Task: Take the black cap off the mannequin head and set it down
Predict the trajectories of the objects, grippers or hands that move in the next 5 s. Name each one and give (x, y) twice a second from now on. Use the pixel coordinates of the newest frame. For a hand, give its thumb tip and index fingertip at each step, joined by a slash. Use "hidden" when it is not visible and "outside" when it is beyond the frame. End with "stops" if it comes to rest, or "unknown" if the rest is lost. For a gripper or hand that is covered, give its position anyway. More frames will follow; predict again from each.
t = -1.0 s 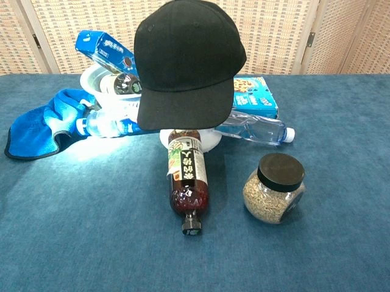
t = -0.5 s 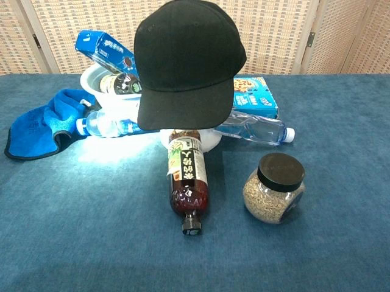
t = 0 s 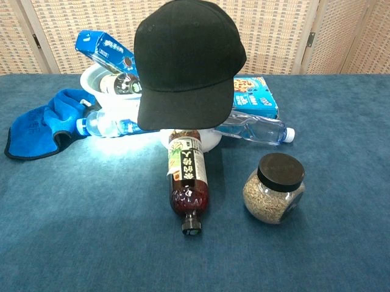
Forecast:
black baseball cap: (188, 64) (188, 64) (188, 64) (188, 64) (188, 64) (188, 64) (187, 64) (185, 62) (183, 55) (185, 41) (185, 32)
five-fingered robot hand: outside (356, 127)/(309, 34) (299, 137)/(253, 66) (265, 140)/(220, 78) (249, 135)/(208, 74) (226, 137)/(185, 79) (211, 131)/(173, 80) (201, 120)/(171, 82) (192, 98)/(180, 81) (192, 57)/(185, 45) (191, 16)/(185, 2)

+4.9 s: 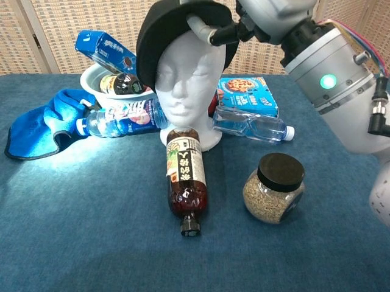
black baseball cap: (185, 34) (183, 24) (179, 11) (200, 3) (262, 6) (298, 30) (315, 59) (311, 84) (322, 94) (331, 109) (330, 116)
dark tea bottle: (186, 178) (183, 179) (145, 183) (132, 184) stops
five-fingered robot hand: (190, 19)/(183, 2) (199, 0)/(189, 0) outside outside outside outside (345, 19)/(343, 3) (348, 70)/(346, 59) (369, 106)/(364, 99) (383, 145)/(363, 94) (389, 149)/(378, 87)

